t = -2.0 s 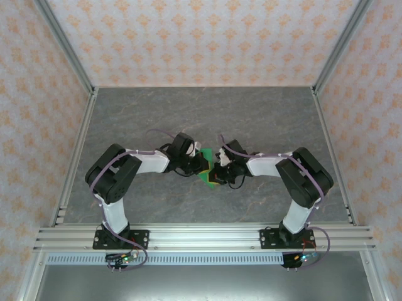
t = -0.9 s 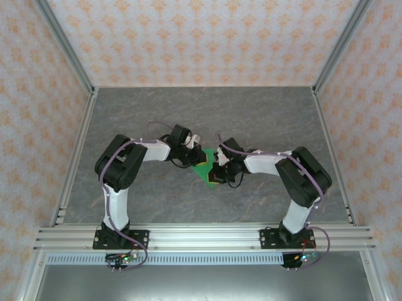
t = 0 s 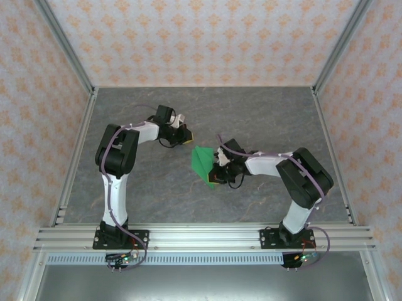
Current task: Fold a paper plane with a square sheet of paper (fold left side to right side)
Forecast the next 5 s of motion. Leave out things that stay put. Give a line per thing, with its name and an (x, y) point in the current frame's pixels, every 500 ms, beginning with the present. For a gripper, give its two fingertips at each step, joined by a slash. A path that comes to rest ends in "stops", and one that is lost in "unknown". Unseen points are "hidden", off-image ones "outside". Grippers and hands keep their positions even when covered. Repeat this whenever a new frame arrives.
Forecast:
green folded paper: (204, 164) (205, 164) (206, 164) (207, 157) (210, 150) (213, 144) (217, 137) (223, 147) (225, 158) (222, 163) (222, 163)
robot's left gripper: (193, 140)/(193, 140) (185, 144)/(192, 140) (200, 158)/(206, 155) (208, 150)/(208, 150) (207, 116)/(207, 116) (213, 120)/(213, 120) (206, 126)/(212, 123) (159, 129)/(172, 126) (136, 137)/(151, 132) (149, 142)/(164, 138) (191, 154)/(202, 149)
robot's right gripper: (210, 182)/(210, 182) (209, 159)/(219, 161) (217, 155)/(228, 157) (228, 149)/(240, 157) (221, 143)/(227, 150) (214, 138)/(216, 141) (218, 144)/(219, 144) (226, 151)/(227, 150) (227, 162)/(229, 160) (216, 176)/(228, 166) (228, 151)/(248, 153)

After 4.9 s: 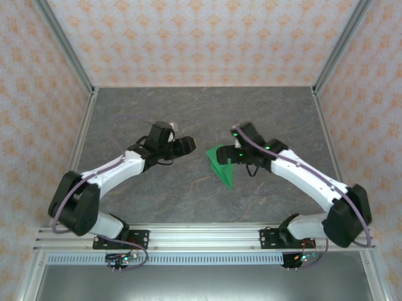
green folded paper: (222, 163) (223, 164) (223, 166) (216, 166) (217, 166) (217, 166) (217, 169) (216, 171) stops
robot's left gripper: (182, 150)/(194, 145) (211, 155)/(219, 151) (216, 155)/(216, 155) (212, 153)/(212, 153) (213, 153)/(213, 153) (213, 153)/(213, 153) (212, 156)/(213, 156) (201, 154)/(210, 154) (205, 169)/(217, 176) (213, 177)/(225, 184) (213, 181)/(220, 185)
robot's right gripper: (221, 156)/(242, 153) (239, 148)/(253, 157) (237, 152)/(250, 159) (227, 153)/(235, 158) (223, 152)/(227, 155) (224, 157)/(226, 159) (226, 162)/(227, 162) stops

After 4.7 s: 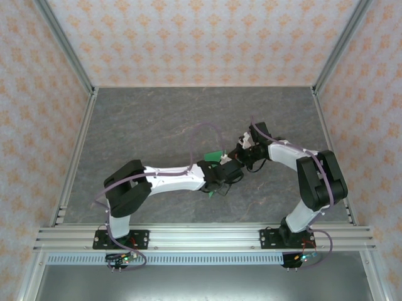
robot's left gripper: (214, 178)/(224, 184) (213, 182)/(218, 185) (214, 183)/(218, 186) (216, 184)/(218, 185) (216, 184)/(218, 185) (219, 182)/(220, 182) (221, 181)/(222, 181) (221, 181)/(223, 181) (221, 181)/(225, 180) (212, 178)/(218, 176) (210, 169)/(214, 167)
robot's right gripper: (226, 163)/(226, 163) (226, 163)/(227, 163) (227, 165)/(227, 165) (227, 165)/(228, 165) (243, 143)/(249, 147) (234, 163)/(240, 167) (221, 166)/(226, 169) stops

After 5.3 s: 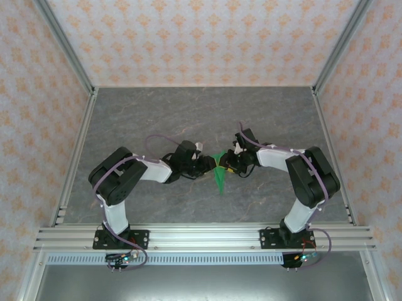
robot's right gripper: (220, 166)/(226, 169) (220, 166)/(226, 169) (220, 161)/(228, 165) (217, 155)/(225, 160) (214, 154)/(222, 159) (216, 153)/(224, 157) (215, 158)/(220, 161) (216, 159)/(222, 162) (216, 160)/(222, 163) stops

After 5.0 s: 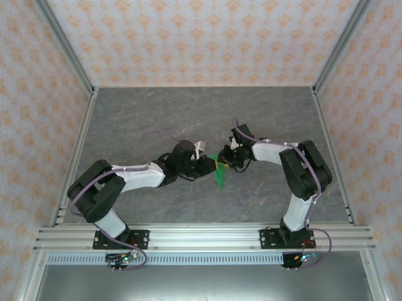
robot's left gripper: (216, 168)/(217, 167) (225, 175)/(226, 175) (224, 179)/(224, 179) stops
robot's right gripper: (219, 162)/(222, 164) (219, 162)/(222, 164) (219, 162)/(222, 164) (219, 162)/(222, 164) (219, 162)/(221, 163) (220, 161)/(222, 162) (219, 159)/(221, 160) (218, 153)/(221, 154) (222, 138)/(224, 140) (225, 148)/(226, 148) (219, 164)/(220, 164)

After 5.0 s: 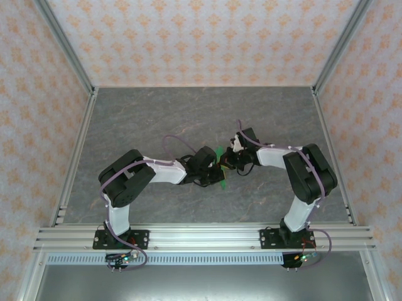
robot's left gripper: (223, 179)/(223, 179) (223, 179)/(223, 179) (223, 179)/(223, 179) (223, 179)/(223, 179) (221, 179)/(221, 179) (208, 158)/(208, 158) (219, 151)/(219, 151) stops
robot's right gripper: (219, 164)/(220, 164) (219, 164)/(220, 164) (222, 148)/(222, 148) (223, 150)/(224, 150) (220, 165)/(220, 165) (220, 165)/(220, 165) (220, 165)/(220, 165) (220, 165)/(220, 165) (219, 172)/(219, 172) (215, 179)/(215, 179) (215, 180)/(215, 180)

